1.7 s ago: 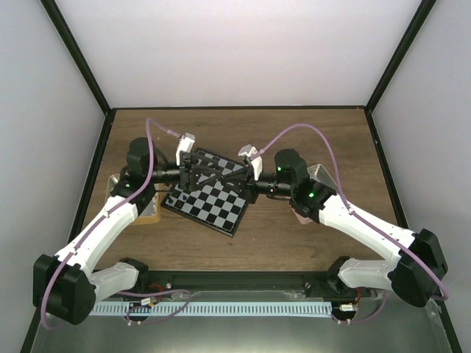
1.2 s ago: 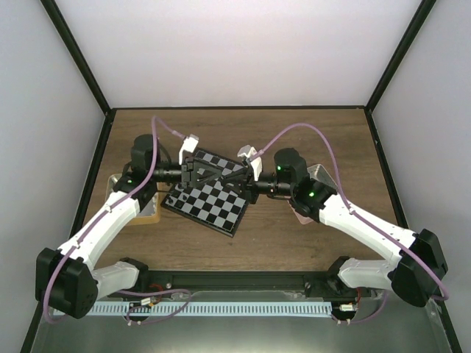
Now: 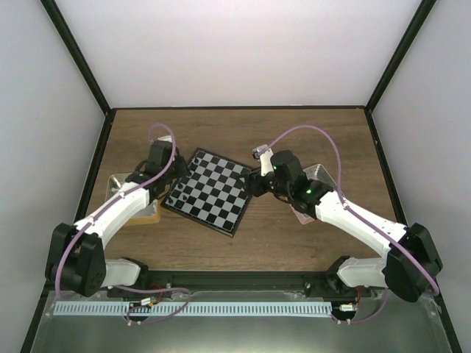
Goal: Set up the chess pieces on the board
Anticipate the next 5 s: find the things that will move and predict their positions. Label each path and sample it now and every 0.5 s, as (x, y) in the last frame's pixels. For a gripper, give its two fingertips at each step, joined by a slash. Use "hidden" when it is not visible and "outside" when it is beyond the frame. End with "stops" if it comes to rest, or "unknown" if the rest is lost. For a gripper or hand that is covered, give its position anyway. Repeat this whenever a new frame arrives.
left gripper: (190, 174)/(188, 177) (189, 179)/(186, 182) (188, 179)/(186, 182) (188, 179)/(186, 182) (188, 179)/(186, 182) (188, 179)/(186, 182) (189, 178)/(186, 182) (191, 177)/(186, 182) (188, 168)/(185, 174) (188, 159)/(185, 166) (188, 157)/(186, 164)
right gripper: (239, 175)/(241, 187) (239, 175)/(241, 187) (238, 176)/(241, 187) (238, 177)/(241, 188) (238, 177)/(241, 188) (238, 177)/(241, 188) (238, 177)/(241, 188) (238, 177)/(241, 188) (266, 174)/(266, 184) (284, 181)/(285, 188) (290, 189)/(294, 196)

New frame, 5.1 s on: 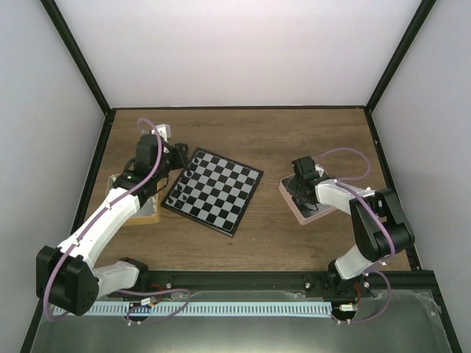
black chess piece: hidden hidden hidden hidden (257, 168) (240, 178) (238, 177) (237, 177) hidden hidden hidden
left gripper: (188, 157)/(186, 164) (189, 157)/(187, 165) (191, 160)/(188, 168) (195, 156)/(191, 168) (211, 144)/(203, 164) (231, 165)/(229, 170) (238, 175)/(236, 179) (236, 175)/(234, 177) (224, 168)/(222, 170) (213, 161)/(210, 163) (203, 155)/(199, 157)
right gripper: (291, 190)/(296, 196) (293, 191)/(296, 195) (293, 193)/(295, 195) (285, 186)/(287, 189) (257, 168)/(257, 171) (241, 177)/(241, 181) (237, 177)/(237, 182) (237, 177)/(236, 185) (242, 176)/(242, 185) (247, 174)/(249, 185) (251, 173)/(254, 185)

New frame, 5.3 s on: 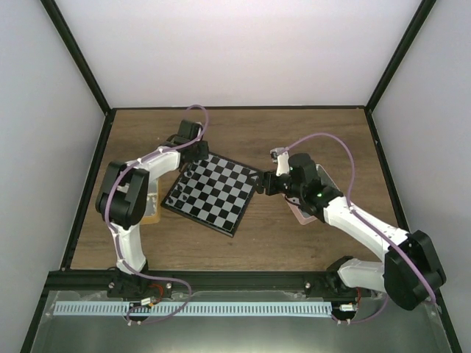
pink metal tin: (311, 194) (311, 194) (311, 194) (311, 194) (311, 194) (311, 192) (313, 189) (312, 187) (297, 188) stops
black chess piece: hidden hidden hidden (304, 208) (304, 208) (307, 206) (313, 203) (316, 199) hidden hidden hidden
left gripper: (205, 155)/(202, 157) (205, 155)/(201, 157) (204, 155)/(200, 157) (203, 151)/(198, 154) (201, 136)/(197, 142) (199, 128)/(196, 138) (198, 132)/(194, 142) (197, 135)/(193, 146) stops
right gripper: (249, 174)/(253, 186) (248, 175)/(252, 186) (247, 175)/(251, 187) (252, 172)/(256, 184) (275, 172)/(275, 182) (289, 172)/(286, 180) (287, 171)/(285, 178) (285, 171)/(283, 177) (272, 184)/(271, 193) (272, 191)/(271, 200) (283, 188)/(285, 194)

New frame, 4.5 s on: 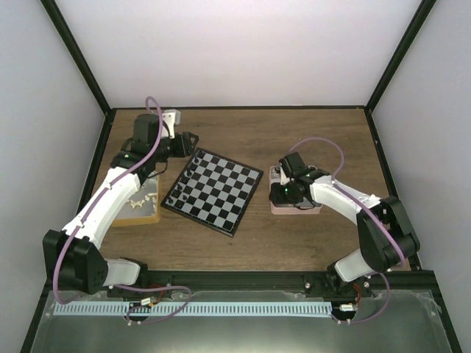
black chess piece: hidden hidden hidden hidden hidden (240, 163) (232, 165) (232, 163) (230, 157) (229, 152) (229, 152)
left gripper: (199, 137)/(194, 148) (199, 137)/(194, 148) (199, 137)/(194, 148) (199, 139)/(195, 150) (213, 143)/(208, 152) (228, 151)/(223, 157) (235, 160)/(233, 164) (234, 161)/(232, 163) (230, 148)/(228, 154) (227, 142)/(224, 148) (227, 143)/(224, 148)
right gripper: (272, 192)/(272, 201) (284, 188)/(286, 193) (286, 186)/(288, 189) (286, 185)/(288, 188) (262, 173)/(264, 176) (239, 164)/(239, 167) (230, 165)/(230, 170) (230, 165)/(229, 172) (234, 163)/(234, 167) (236, 155)/(237, 159) (234, 154)/(235, 158)

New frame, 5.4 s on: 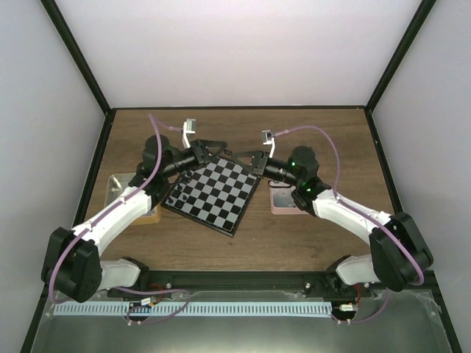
black chess piece: (229, 153) (243, 162) (247, 168) (247, 169) (247, 170) (247, 170) (243, 172) (234, 184) (232, 198) (230, 200) hidden
left gripper: (227, 143)/(224, 149) (208, 161)/(204, 168) (199, 188)/(195, 191) (197, 193)/(192, 195) (197, 192)/(193, 194) (197, 192)/(193, 193) (199, 188)/(195, 191) (203, 179)/(199, 187) (207, 173)/(203, 187) (216, 178)/(210, 194) (239, 193)/(230, 206)
right gripper: (232, 154)/(233, 157) (243, 162)/(244, 165) (247, 168)/(247, 171) (247, 169)/(248, 172) (247, 170)/(248, 173) (247, 170)/(248, 173) (243, 172)/(244, 175) (234, 183)/(236, 186) (231, 196)/(234, 198) (234, 193)/(237, 198) (258, 182)/(258, 192)

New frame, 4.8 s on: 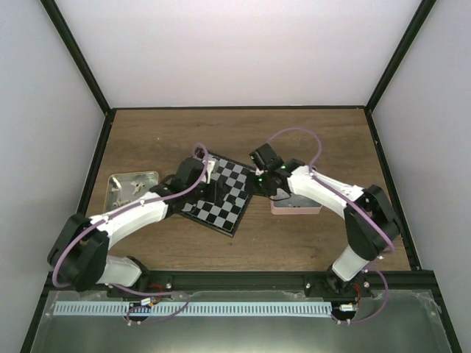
black chess piece: (230, 200) hidden hidden hidden hidden hidden hidden hidden hidden (193, 181) (193, 181)
left gripper: (229, 189)/(222, 204) (242, 196)/(233, 207) (238, 197)/(231, 206) (236, 199)/(232, 204) (229, 193)/(225, 198) (218, 187)/(214, 190) (200, 182)/(197, 185) (198, 182)/(194, 185) (199, 179)/(195, 184) (202, 172)/(197, 178) (205, 164)/(200, 173)
right gripper: (246, 184)/(247, 193) (264, 182)/(264, 191) (265, 182)/(265, 191) (265, 182)/(265, 192) (265, 182)/(265, 192) (265, 182)/(265, 192) (265, 183)/(265, 192) (265, 183)/(265, 193) (268, 182)/(267, 191) (282, 176)/(280, 184) (300, 171)/(298, 178)

